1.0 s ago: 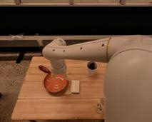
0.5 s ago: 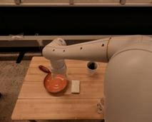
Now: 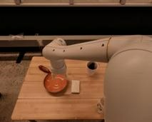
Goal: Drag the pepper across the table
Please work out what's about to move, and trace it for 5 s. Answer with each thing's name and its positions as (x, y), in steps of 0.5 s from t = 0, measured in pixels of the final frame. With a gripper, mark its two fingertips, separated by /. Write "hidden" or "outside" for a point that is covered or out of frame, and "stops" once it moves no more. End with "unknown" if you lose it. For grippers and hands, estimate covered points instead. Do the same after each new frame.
robot's right gripper: (54, 81)/(68, 79) (54, 81)/(68, 79) (54, 81)/(68, 79) (50, 77)/(64, 74) (43, 73)/(54, 66) (43, 73)/(52, 66) (40, 74)/(49, 67) (44, 75)/(50, 70) (50, 71)/(50, 71) (54, 70)/(55, 69) (62, 70)/(62, 70)

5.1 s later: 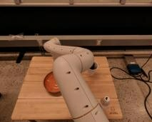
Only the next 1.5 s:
robot's right gripper: (63, 70)/(64, 70) (70, 71)/(71, 71) (72, 75)/(79, 71) (73, 77)/(83, 72)

